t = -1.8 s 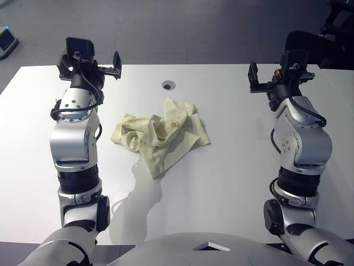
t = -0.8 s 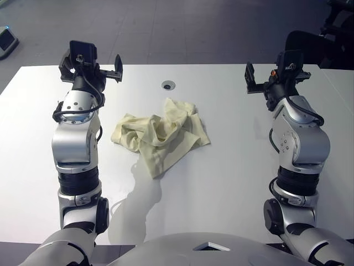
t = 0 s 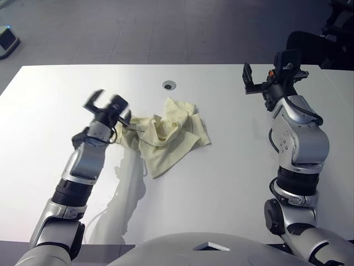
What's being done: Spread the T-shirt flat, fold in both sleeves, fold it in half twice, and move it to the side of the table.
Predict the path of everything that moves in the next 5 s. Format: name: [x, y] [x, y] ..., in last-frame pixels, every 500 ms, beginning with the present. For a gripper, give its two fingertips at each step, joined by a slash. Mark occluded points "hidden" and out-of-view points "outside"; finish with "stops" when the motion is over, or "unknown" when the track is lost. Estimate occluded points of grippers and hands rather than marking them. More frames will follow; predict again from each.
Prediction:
pale yellow T-shirt: [163, 134] [173, 146] [169, 149] [168, 150] [167, 150] [167, 150] [167, 150] [167, 150] [167, 150] [168, 147] [177, 120]
left gripper: [103, 90]/[130, 110] [156, 117]/[168, 145] [153, 119]/[165, 146] [155, 120]/[166, 146] [153, 110]/[164, 139] [169, 120]/[169, 146] [178, 127]/[171, 154] [181, 134]/[172, 158] [177, 142]/[173, 153] [168, 130]/[167, 133] [161, 79]/[160, 81]
right gripper: [246, 63]/[294, 58] [227, 89]/[260, 73] [191, 144]/[189, 113] [186, 143]/[182, 124] [186, 137]/[184, 132] [187, 134]/[185, 133] [187, 134]/[186, 132] [188, 134]/[186, 132] [188, 134]/[185, 131] [195, 123]/[193, 121] [215, 83]/[214, 80]

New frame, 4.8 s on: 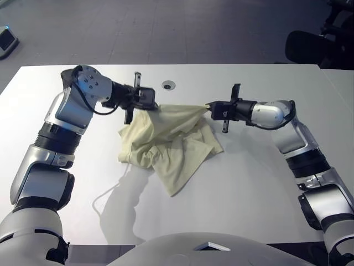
pale yellow T-shirt: [169, 141] [190, 89] [177, 30] [187, 93] [185, 145] [180, 158] [179, 159] [180, 158] [183, 151] [183, 151] [183, 154]
left gripper: [158, 106]/[158, 108] [164, 39]/[164, 42] outside [165, 110]/[165, 112] [150, 179]/[149, 182] [156, 116]/[155, 135] [143, 76]/[164, 94] [147, 87]/[163, 111] [131, 87]/[151, 106] [127, 61]/[153, 77] [126, 79]/[148, 98]
right gripper: [207, 108]/[206, 105] [226, 45]/[226, 43] outside [222, 101]/[223, 98] [220, 186]/[221, 179] [213, 132]/[217, 118] [199, 96]/[221, 80] [196, 109]/[217, 89] [213, 105]/[231, 84] [207, 106]/[225, 84] [186, 124]/[197, 100]

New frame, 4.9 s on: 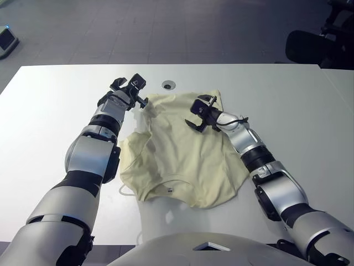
pale yellow T-shirt: [183, 151] [184, 166] [184, 168] [184, 168] [186, 168] [186, 168] [186, 168] [186, 168] [185, 167] [186, 163] [187, 157]
left gripper: [127, 79]/[148, 99] [125, 77]/[148, 95] [132, 83]/[154, 101] [139, 90]/[159, 109] [139, 93]/[155, 117] [139, 94]/[155, 120] [135, 87]/[156, 109] [134, 87]/[156, 106] [126, 93]/[147, 107] [120, 93]/[142, 106] [121, 92]/[145, 107]
right gripper: [185, 120]/[198, 96] [187, 139]/[195, 113] [187, 143]/[194, 116] [188, 142]/[195, 115] [191, 140]/[200, 114] [194, 138]/[204, 113] [194, 137]/[205, 112] [194, 137]/[204, 111] [194, 138]/[204, 112] [201, 125]/[214, 101] [211, 101]/[232, 81]

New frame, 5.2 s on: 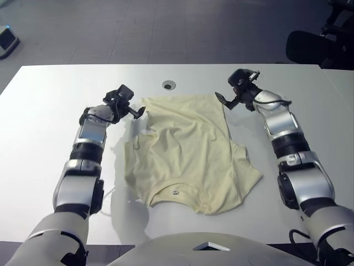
pale yellow T-shirt: [188, 155] [188, 155] [188, 155] [188, 154] [190, 149] [190, 149] [190, 149] [191, 148] [192, 148] stops
left gripper: [122, 91]/[145, 107] [112, 117]/[137, 133] [105, 138]/[129, 156] [108, 135]/[123, 163] [103, 138]/[117, 164] [102, 145]/[123, 157] [116, 148]/[125, 150] [128, 147]/[133, 146] [138, 145]/[143, 144] [145, 142]/[151, 140] [140, 133]/[151, 128]
right gripper: [215, 92]/[239, 74] [225, 95]/[254, 84] [229, 100]/[260, 92] [220, 107]/[243, 92] [234, 105]/[259, 90] [244, 96]/[277, 91] [255, 88]/[293, 89] [258, 88]/[297, 91] [259, 90]/[299, 93] [259, 96]/[297, 101] [254, 124]/[281, 132]

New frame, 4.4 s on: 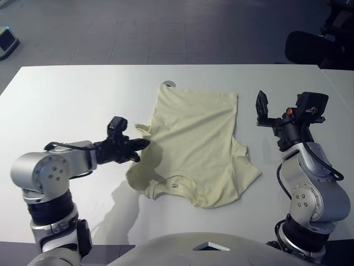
pale yellow T-shirt: [194, 148] [194, 148] [195, 148] [196, 147] [196, 147] [211, 152] [205, 150] [204, 150] stops
left gripper: [146, 144]/[150, 142] [141, 135]/[151, 131] [136, 126]/[152, 119] [132, 119]/[153, 111] [131, 121]/[152, 112] [131, 123]/[151, 114] [132, 123]/[153, 114] [128, 136]/[149, 139] [124, 149]/[145, 164] [134, 162]/[146, 193] [163, 175]/[162, 203]
right gripper: [261, 91]/[300, 95] [255, 118]/[284, 126] [250, 146]/[269, 156] [244, 167]/[255, 179] [248, 171]/[251, 175] [270, 172]/[273, 175] [233, 158]/[235, 161] [239, 169]/[245, 159] [245, 180]/[255, 157] [261, 199]/[262, 166] [245, 203]/[240, 174]

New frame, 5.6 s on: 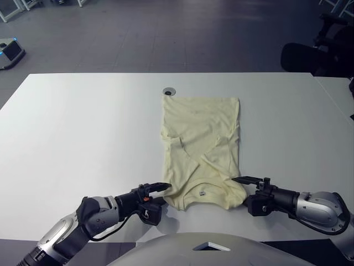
pale yellow T-shirt: [201, 151] [201, 150] [192, 158] [189, 175] [188, 156] [188, 149] [188, 142] [188, 136] [188, 134] [187, 140] [186, 146]
left gripper: [172, 185]/[168, 200] [172, 190]/[170, 192] [162, 207]/[160, 209] [154, 236]/[153, 239] [150, 170]/[150, 177] [153, 150]/[152, 155] [156, 129]/[155, 132] [155, 107]/[156, 110] [144, 85]/[152, 94] [145, 92]/[149, 111] [145, 99]/[146, 127]
right gripper: [242, 201]/[231, 179] [237, 190]/[234, 187] [228, 196]/[226, 193] [242, 218]/[239, 211] [232, 172]/[235, 165] [226, 153]/[227, 148] [219, 134]/[220, 130] [214, 113]/[216, 110] [216, 96]/[222, 88] [215, 127]/[214, 108] [215, 157]/[206, 129]

